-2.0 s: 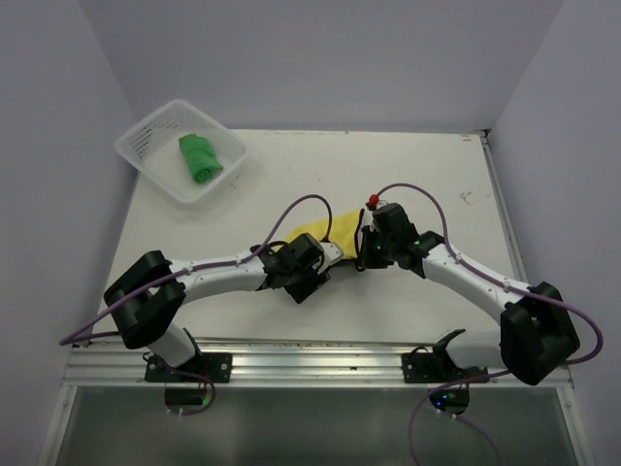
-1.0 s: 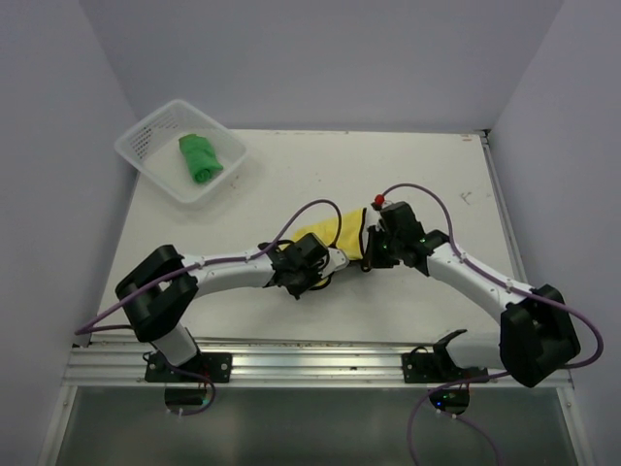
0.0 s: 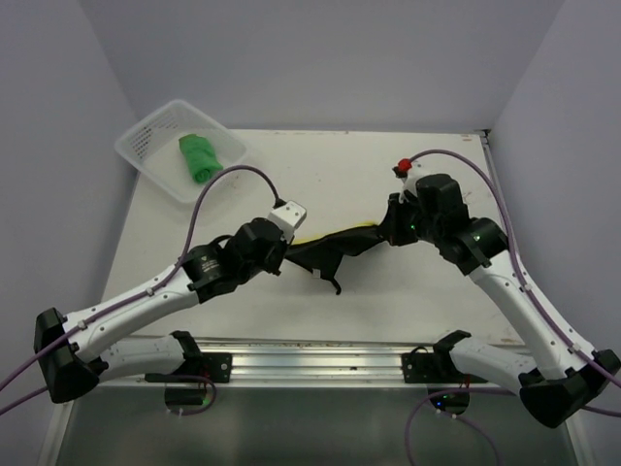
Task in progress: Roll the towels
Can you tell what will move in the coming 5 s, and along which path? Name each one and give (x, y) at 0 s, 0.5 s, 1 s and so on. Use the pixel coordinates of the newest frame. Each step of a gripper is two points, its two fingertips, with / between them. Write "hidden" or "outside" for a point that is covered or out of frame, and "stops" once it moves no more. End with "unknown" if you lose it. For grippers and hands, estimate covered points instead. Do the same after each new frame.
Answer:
yellow and black towel: (333, 248) (330, 254) (318, 269) (312, 269) (315, 264) (316, 271) (316, 277) stops
robot's left gripper: (284, 248)/(284, 248) (278, 242)/(278, 242) (266, 241)/(266, 241) (260, 246)/(260, 246) (266, 223)/(266, 223) (268, 243)/(268, 243) (266, 257)/(266, 257) (269, 262)/(269, 262) (268, 269)/(268, 269) (261, 274)/(269, 277) (254, 274)/(269, 279)
robot's right gripper: (380, 229)/(380, 229) (380, 238)/(380, 238) (377, 254)/(377, 254) (368, 250)/(368, 250) (364, 230)/(364, 230) (365, 250)/(365, 250) (361, 271)/(361, 271) (361, 283)/(361, 283) (360, 294)/(360, 294) (355, 302)/(361, 301) (352, 295)/(358, 294)

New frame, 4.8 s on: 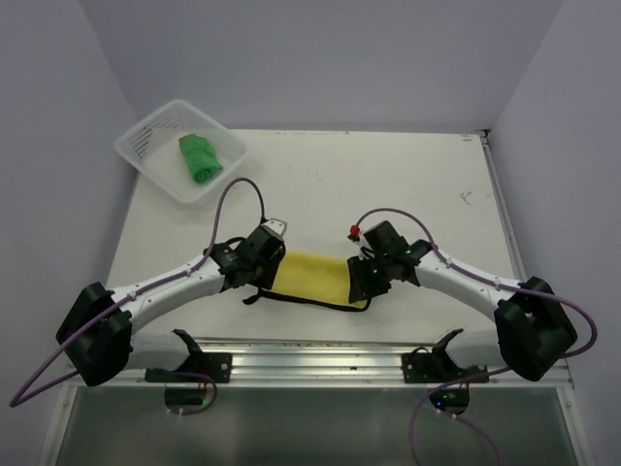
yellow and black towel: (315, 281) (315, 281) (316, 281) (317, 281) (321, 274) (321, 273) (321, 273) (319, 272) (319, 271) (321, 271) (327, 270)
robot's left gripper: (256, 274)/(270, 279) (267, 259)/(278, 262) (279, 247)/(282, 248) (275, 256)/(277, 256) (274, 256)/(276, 257) (274, 245)/(285, 247) (264, 263)/(274, 264) (257, 266)/(268, 267) stops
robot's right gripper: (350, 300)/(358, 298) (361, 275)/(361, 275) (363, 267)/(363, 267) (365, 268)/(366, 268) (362, 254)/(365, 253) (356, 239)/(363, 238) (369, 265)/(379, 266) (365, 269)/(373, 270) (367, 266)/(372, 266) (368, 266)/(368, 266) (379, 261)/(379, 261)

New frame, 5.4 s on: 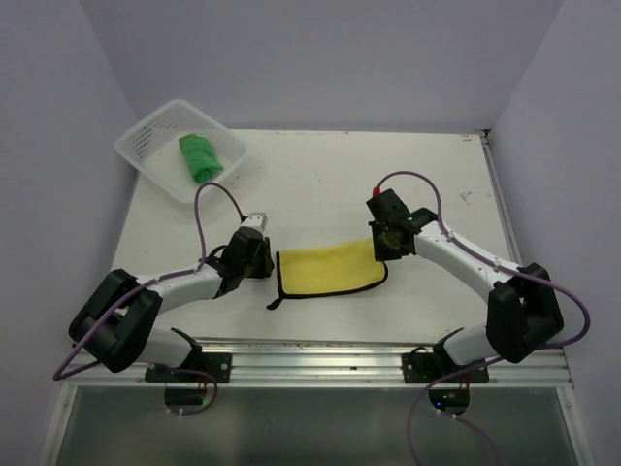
yellow and black towel: (331, 270) (325, 270) (318, 271) (317, 276) (314, 277) stops
robot's left gripper: (265, 264)/(272, 265) (276, 261)/(282, 262) (279, 263)/(285, 264) (281, 267)/(286, 268) (280, 270)/(286, 270) (280, 270)/(286, 270) (279, 271)/(286, 271) (274, 274)/(282, 274) (269, 269)/(278, 269) (274, 269)/(283, 270) (277, 272)/(286, 273)
robot's right gripper: (382, 258)/(382, 258) (374, 254)/(374, 254) (343, 254)/(343, 254) (319, 260)/(319, 260) (302, 268)/(302, 268) (295, 275)/(295, 275) (285, 273)/(293, 271) (299, 260)/(305, 258) (305, 279)/(309, 278) (298, 289)/(303, 287) (296, 296)/(302, 294)

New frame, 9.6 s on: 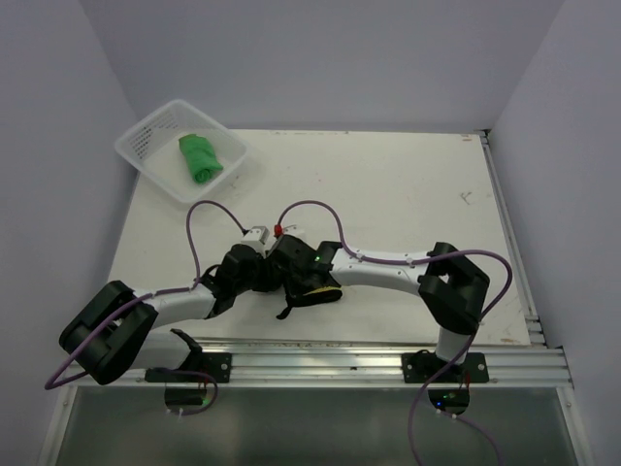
robot's left gripper: (278, 276)/(286, 276) (278, 277)/(285, 277) (273, 280)/(281, 280) (274, 260)/(284, 261) (283, 246)/(293, 247) (302, 258)/(310, 260) (287, 262)/(293, 263) (287, 262)/(293, 263) (287, 263)/(293, 264) (286, 266)/(291, 267) (282, 267)/(290, 269)
robot's right gripper: (296, 289)/(296, 289) (293, 295)/(294, 294) (288, 290)/(300, 286) (325, 272)/(326, 272) (331, 291)/(331, 291) (331, 294)/(331, 294) (331, 294)/(331, 294) (329, 288)/(330, 288) (321, 260)/(321, 260) (324, 262)/(324, 262) (322, 250)/(326, 249)

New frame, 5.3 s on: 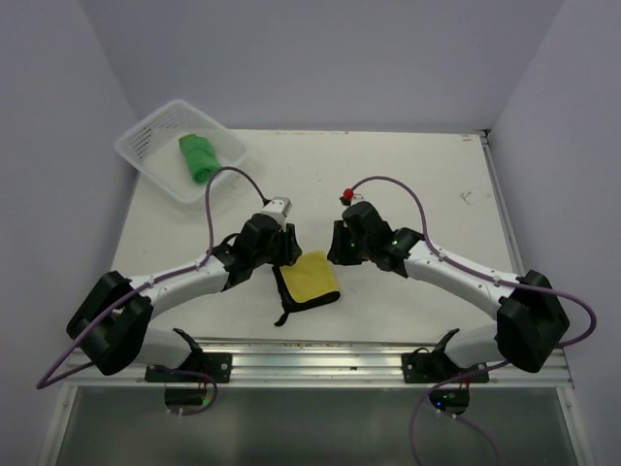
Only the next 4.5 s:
robot's left gripper: (289, 249)/(300, 251) (306, 235)/(316, 237) (311, 238)/(322, 241) (315, 240)/(325, 243) (319, 251)/(332, 255) (316, 255)/(329, 258) (316, 255)/(328, 258) (317, 256)/(319, 257) (323, 256)/(324, 256) (332, 255)/(332, 255)
robot's right gripper: (329, 257)/(334, 257) (332, 279)/(343, 280) (330, 291)/(340, 293) (332, 293)/(333, 293) (332, 292)/(332, 292) (330, 291)/(331, 291) (329, 292)/(330, 292) (329, 292)/(330, 292) (335, 292)/(336, 292) (341, 291)/(342, 291)

